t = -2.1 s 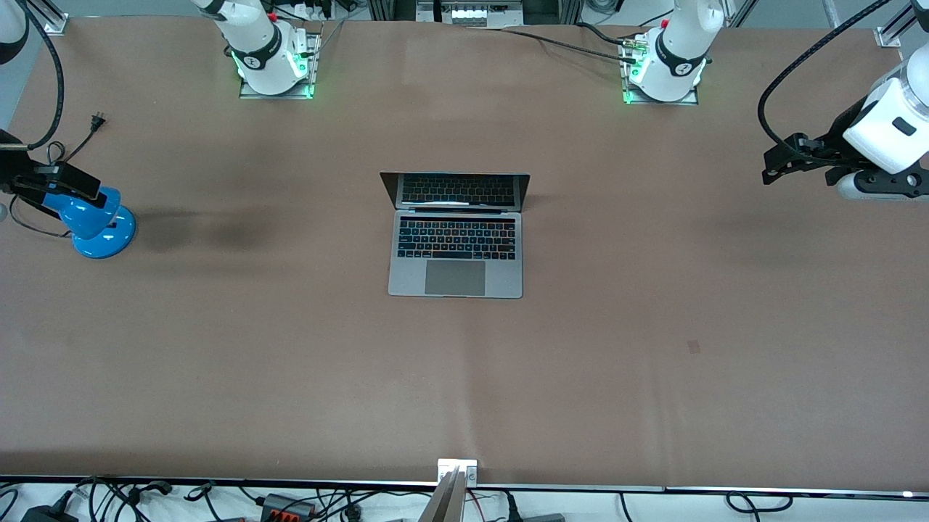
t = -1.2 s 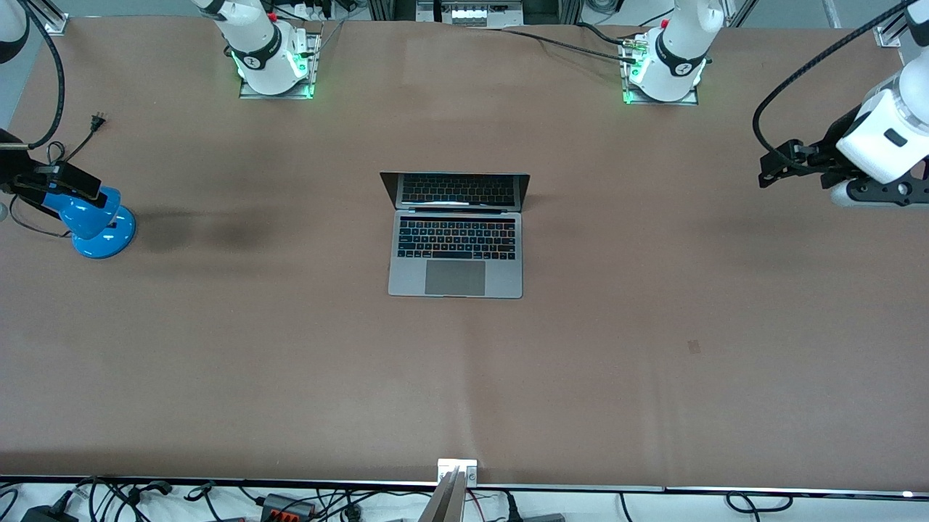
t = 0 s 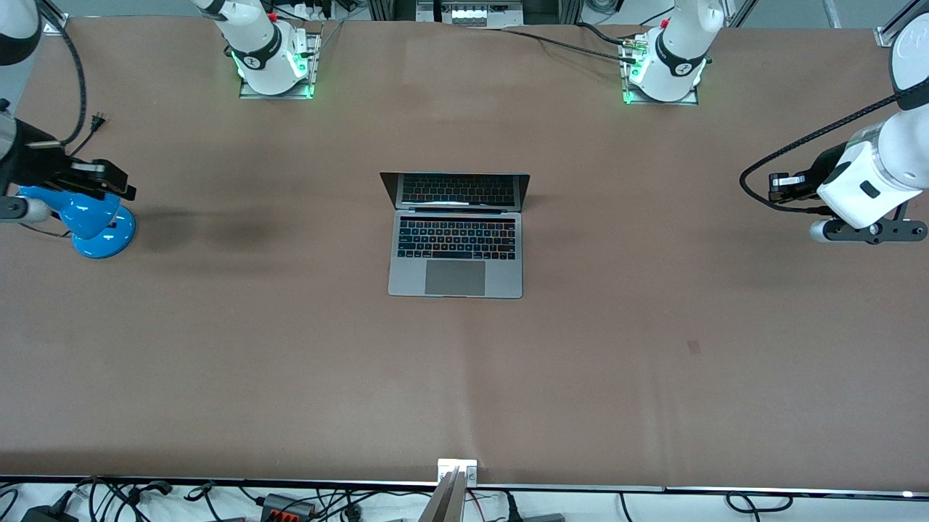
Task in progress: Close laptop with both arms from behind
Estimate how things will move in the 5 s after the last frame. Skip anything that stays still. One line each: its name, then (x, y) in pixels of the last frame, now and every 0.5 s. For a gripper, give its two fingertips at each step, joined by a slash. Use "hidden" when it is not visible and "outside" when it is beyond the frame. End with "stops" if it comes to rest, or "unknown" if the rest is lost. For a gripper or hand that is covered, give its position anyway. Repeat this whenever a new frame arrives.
robot's left gripper: (770, 198)/(779, 198) (772, 192)/(773, 192) (718, 166)/(719, 166) (627, 137)/(628, 138) (563, 141)/(564, 141) (537, 150)/(538, 150) (516, 158)/(516, 158) (513, 170)/(513, 170) (508, 195)/(509, 196) (513, 218)/(513, 218) (512, 240)/(512, 240)
robot's right gripper: (106, 195)/(134, 195) (214, 184)/(214, 184) (289, 167)/(290, 167) (344, 168)/(344, 168) (369, 144)/(369, 144) (377, 156)/(377, 156) (391, 167)/(391, 167) (397, 183)/(397, 183) (396, 200)/(397, 200) (397, 215)/(397, 215) (400, 226)/(400, 226)

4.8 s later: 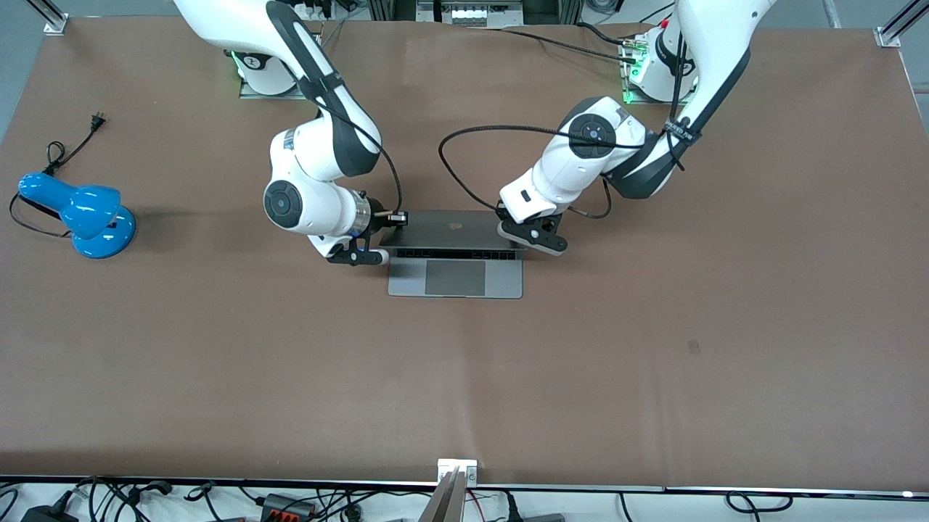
robot's left gripper: (512, 233)/(513, 234) (512, 250)/(512, 250) (507, 267)/(507, 267) (504, 272)/(504, 273) (506, 277)/(506, 278) (531, 261)/(532, 261) (576, 210)/(576, 210) (657, 203)/(693, 212) (760, 196)/(823, 200) (775, 193)/(832, 193) (772, 166)/(832, 166)
robot's right gripper: (398, 222)/(399, 222) (401, 234)/(401, 234) (403, 242)/(403, 242) (403, 245)/(404, 245) (404, 246)/(404, 246) (398, 254)/(398, 255) (349, 245)/(350, 245) (255, 204)/(255, 204) (156, 185)/(156, 185) (145, 184)/(147, 184) (116, 186)/(154, 182)

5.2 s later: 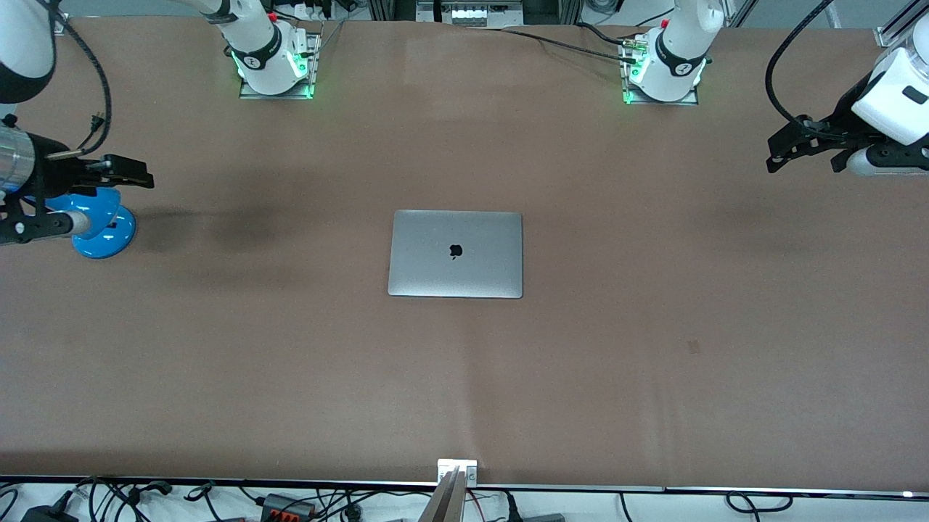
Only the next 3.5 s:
robot's right gripper: (98, 190)/(149, 182) (42, 201)/(104, 192) (44, 161)/(108, 151) (41, 173)/(103, 164) (20, 178)/(82, 173) (25, 182)/(87, 186) (38, 186)/(99, 189) (42, 188)/(102, 191)

